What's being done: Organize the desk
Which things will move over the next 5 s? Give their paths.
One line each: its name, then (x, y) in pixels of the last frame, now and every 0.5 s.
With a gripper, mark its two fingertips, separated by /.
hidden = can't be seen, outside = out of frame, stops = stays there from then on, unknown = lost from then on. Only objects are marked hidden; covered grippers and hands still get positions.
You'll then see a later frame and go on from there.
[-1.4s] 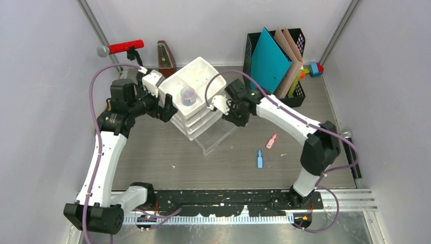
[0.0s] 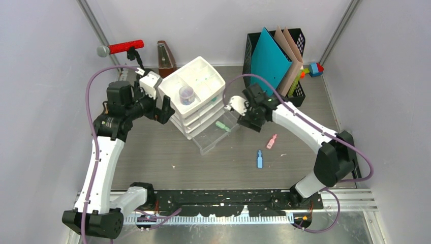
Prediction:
pink highlighter: (271, 142) (271, 142) (271, 142) (271, 142) (267, 136) (258, 131) (234, 131) hidden (209, 134) stops
robot's right gripper: (254, 128)/(259, 115) (267, 144)/(277, 136) (267, 146)/(280, 141) (264, 144)/(276, 141) (268, 142)/(273, 141) (254, 129)/(258, 126) (228, 131)/(230, 126) (215, 128)/(216, 122) (214, 129)/(216, 116) (231, 132)/(238, 117) (254, 150)/(265, 136)

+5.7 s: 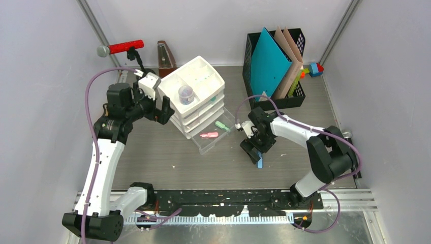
blue highlighter: (260, 159) (261, 159) (263, 158) (263, 158) (263, 158) (263, 157) hidden hidden hidden hidden (217, 131)
robot's right gripper: (254, 163)/(265, 152) (257, 161)/(263, 155) (256, 143)/(257, 142) (249, 142)/(256, 133) (260, 163)/(267, 153) (262, 160)/(265, 156) (247, 135)/(248, 130) (228, 126)/(226, 121) (225, 126)/(221, 114) (228, 125)/(227, 111) (241, 138)/(244, 126)

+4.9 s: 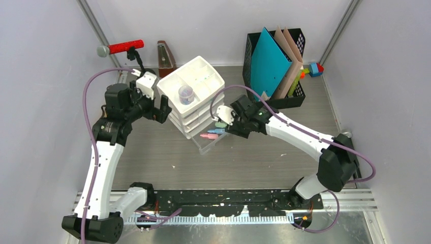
pink highlighter: (209, 136) (209, 136) (209, 133) (204, 128) (203, 128) (202, 125) (202, 124) (202, 123) hidden hidden hidden
clear plastic drawer: (216, 131) (216, 131) (214, 130) (210, 125) (207, 124) (204, 121) (203, 120) (201, 118) (199, 115) stops
robot's left gripper: (152, 98)/(171, 108) (153, 96)/(173, 105) (149, 92)/(170, 100) (150, 83)/(171, 87) (154, 77)/(174, 79) (157, 78)/(176, 80) (158, 79)/(177, 80) (160, 81)/(178, 82) (159, 81)/(178, 82) (155, 73)/(174, 77) (149, 84)/(169, 89)
robot's right gripper: (240, 133)/(243, 121) (238, 148)/(239, 139) (227, 142)/(229, 132) (216, 138)/(220, 128) (211, 139)/(216, 130) (206, 136)/(215, 124) (204, 133)/(218, 124) (199, 126)/(213, 123) (199, 124)/(213, 123) (216, 128)/(230, 119) (224, 127)/(238, 115)

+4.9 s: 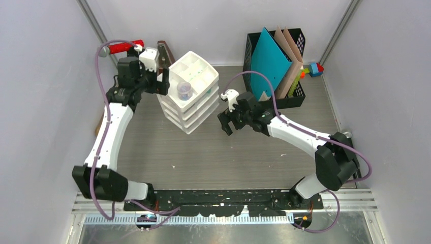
clear plastic drawer: (199, 115) (199, 115) (194, 117) (179, 123) (170, 126) stops
white drawer organizer: (188, 92) (188, 92) (185, 93) (173, 98) (162, 101) (162, 101) (162, 101) stops
small clear jar of clips: (184, 90) (184, 90) (178, 92) (159, 96) (147, 98) (147, 98) (146, 98) (144, 93) stops
robot's left gripper: (149, 79)/(169, 84) (156, 91)/(175, 92) (148, 88)/(167, 91) (122, 85)/(143, 90) (116, 85)/(137, 90) (112, 76)/(134, 80) (120, 78)/(138, 81) (127, 75)/(140, 75) (128, 76)/(142, 74) (118, 71)/(139, 70) (118, 84)/(141, 86)
robot's right gripper: (223, 128)/(237, 116) (226, 127)/(239, 115) (227, 128)/(241, 116) (228, 127)/(242, 116) (229, 129)/(243, 118) (231, 129)/(245, 118) (238, 121)/(253, 110) (248, 115)/(265, 105) (253, 114)/(270, 105) (262, 108)/(282, 102) (278, 98)/(300, 98)

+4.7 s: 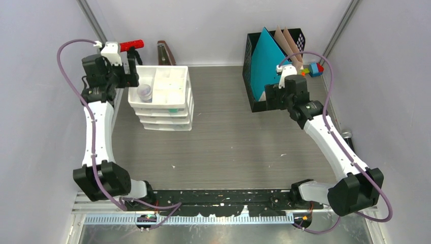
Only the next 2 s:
robot's left gripper: (115, 75)/(138, 75) (122, 94)/(145, 96) (129, 116)/(151, 119) (135, 126)/(157, 130) (137, 126)/(158, 131)
robot's right gripper: (270, 101)/(291, 97) (286, 98)/(308, 101) (289, 111)/(312, 112) (290, 123)/(313, 123) (295, 125)/(319, 125)

